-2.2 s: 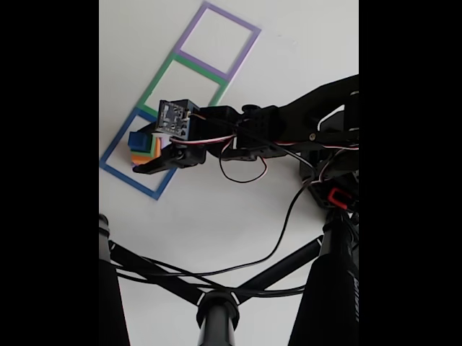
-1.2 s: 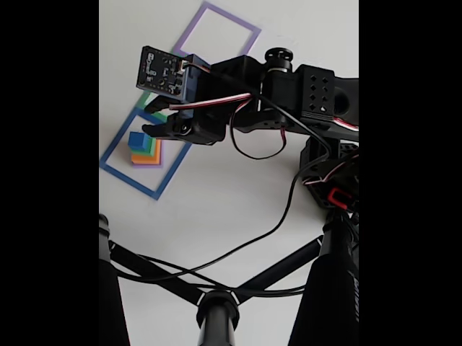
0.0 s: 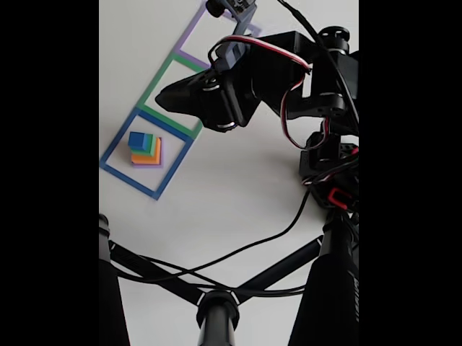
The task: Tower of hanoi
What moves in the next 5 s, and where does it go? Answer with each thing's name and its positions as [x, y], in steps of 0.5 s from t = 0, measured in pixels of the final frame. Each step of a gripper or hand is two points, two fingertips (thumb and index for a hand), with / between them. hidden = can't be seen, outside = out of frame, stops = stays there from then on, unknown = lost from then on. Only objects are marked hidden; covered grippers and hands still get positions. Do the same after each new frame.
black robot gripper: [158, 97]/[155, 100] [179, 88]/[178, 88] [208, 95]/[206, 95] [224, 105]/[221, 105] [239, 119]/[237, 119] [249, 128]/[248, 128] stops

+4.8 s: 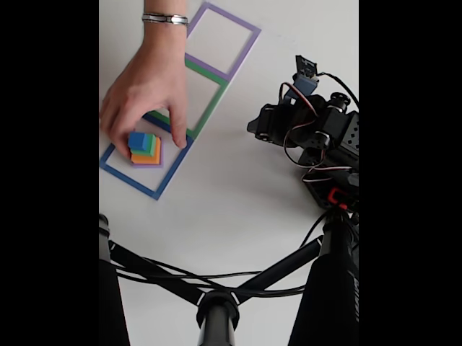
small blue cube: [138, 141] [137, 139] [193, 51] [215, 20] stops
green block: [143, 145] [142, 142] [197, 58] [217, 27] stops
orange block: [146, 150] [145, 147] [200, 66] [218, 36] stops
large purple block: [148, 154] [147, 151] [202, 74] [218, 43] stops
black robot gripper: [249, 128]/[248, 128] [249, 128]/[248, 128] [249, 128]/[248, 128] [249, 128]/[248, 128] [249, 128]/[248, 128] [249, 128]/[248, 128] [249, 128]/[248, 128] [249, 128]/[248, 128] [248, 130]/[246, 130] [244, 131]/[242, 131] [214, 94]/[212, 94]
human hand: [181, 145]/[130, 156] [164, 143]/[132, 160] [212, 55]/[189, 86] [224, 18]/[208, 56] [218, 14]/[194, 57] outside outside outside outside outside outside

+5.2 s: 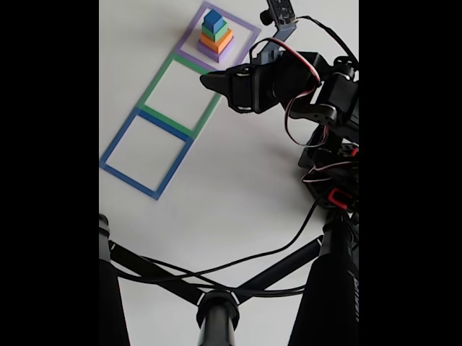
black robot gripper: [202, 79]/[200, 79] [192, 34]/[189, 35] [216, 11]/[212, 12] [262, 2]/[259, 3] [272, 0]/[260, 7] [262, 1]/[228, 21] [247, 9]/[216, 29] [238, 15]/[204, 41] [231, 7]/[197, 32] [227, 9]/[199, 29] [224, 11]/[202, 27]

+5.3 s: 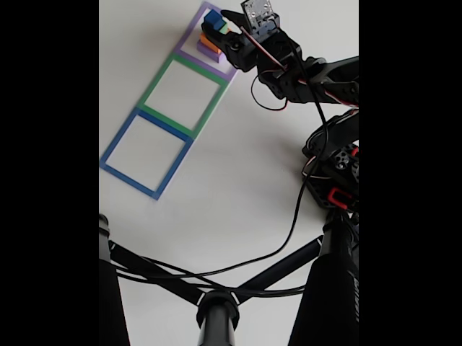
small blue cube: [213, 20] [216, 17] [213, 6] [218, 6] [230, 16] [209, 49] [201, 77] [192, 87] [193, 89] [196, 93] [196, 94]
black robot gripper: [222, 12]/[203, 25] [222, 12]/[208, 21] [218, 4]/[202, 7] [223, 2]/[206, 9] [235, 6]/[219, 25] [215, 38]/[200, 56] [204, 68]/[192, 83] [196, 79]/[185, 93] [196, 80]/[184, 95] [195, 78]/[178, 103] [194, 59]/[176, 84]

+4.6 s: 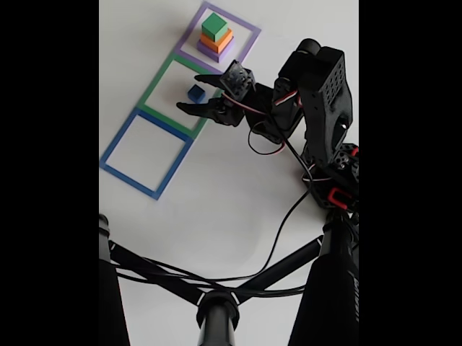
black robot gripper: [195, 77]/[177, 105] [194, 54]/[175, 79] [262, 22]/[258, 25] [283, 12]/[280, 15] [270, 11]/[236, 30] [248, 14]/[212, 37] [237, 17]/[203, 42] [229, 22]/[197, 47] [226, 20]/[197, 41] [223, 18]/[202, 32] [225, 16]/[205, 29]

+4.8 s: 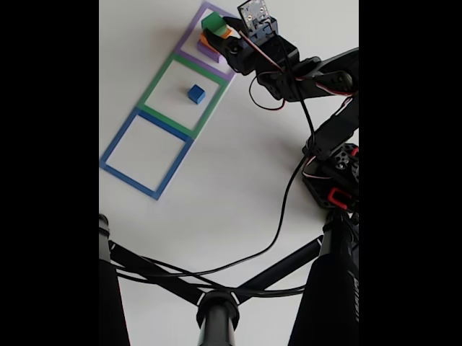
green block: [214, 25] [217, 20] [219, 14] [199, 68] [177, 118] [168, 129] [158, 140] [151, 149] stops
black robot gripper: [223, 18]/[204, 30] [228, 12]/[207, 28] [232, 6]/[210, 27] [206, 48]/[192, 81] [177, 99]/[171, 131] [168, 113]/[163, 142] [160, 127]/[155, 152] [153, 138]/[149, 161] [155, 139]/[151, 168] [153, 130]/[147, 166] [185, 95]/[180, 121]

